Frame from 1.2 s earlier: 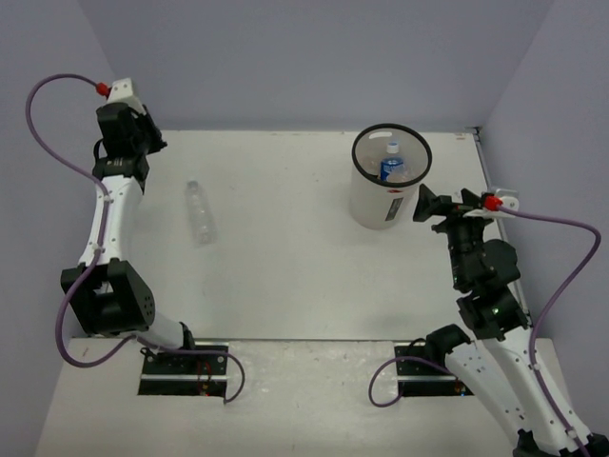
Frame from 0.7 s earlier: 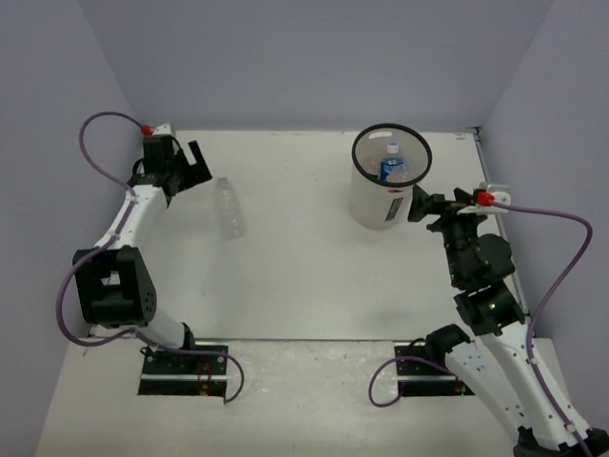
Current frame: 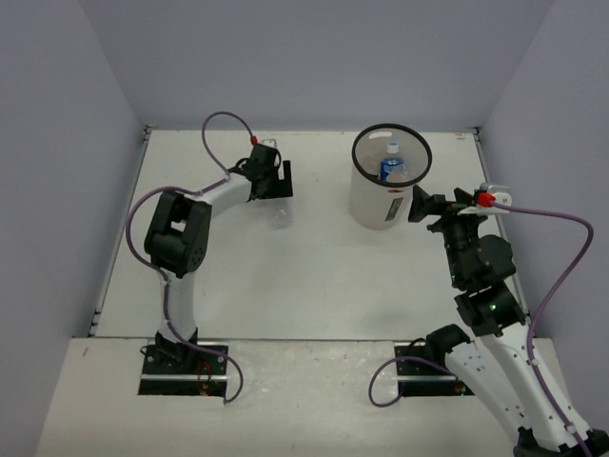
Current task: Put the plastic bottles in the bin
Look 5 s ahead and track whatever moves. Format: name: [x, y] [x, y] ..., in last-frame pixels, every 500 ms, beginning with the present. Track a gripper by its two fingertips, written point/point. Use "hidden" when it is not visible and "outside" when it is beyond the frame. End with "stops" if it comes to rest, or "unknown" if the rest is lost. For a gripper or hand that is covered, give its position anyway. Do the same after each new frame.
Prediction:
clear plastic bottle: [278, 198] [278, 193] [296, 187] [302, 218] [329, 209] [376, 159] [399, 123] [389, 149] [397, 158] [402, 158] [402, 158]
robot's left gripper: [261, 195]/[288, 193] [276, 187]/[294, 189] [298, 197]/[309, 211] [308, 222]/[313, 242] [316, 228]/[322, 261] [280, 211]/[304, 235] [271, 213]/[298, 232] [270, 211]/[298, 231] [271, 214]/[298, 234] [273, 215]/[300, 233] [241, 207]/[273, 208]
robot's right gripper: [416, 185]/[455, 187] [408, 188]/[446, 187] [369, 212]/[391, 189] [323, 220]/[335, 199] [315, 204]/[319, 198] [394, 116]/[407, 115] [400, 76]/[414, 77] [385, 113]/[396, 113] [373, 125]/[406, 129] [417, 99]/[459, 103] [442, 162]/[480, 176]

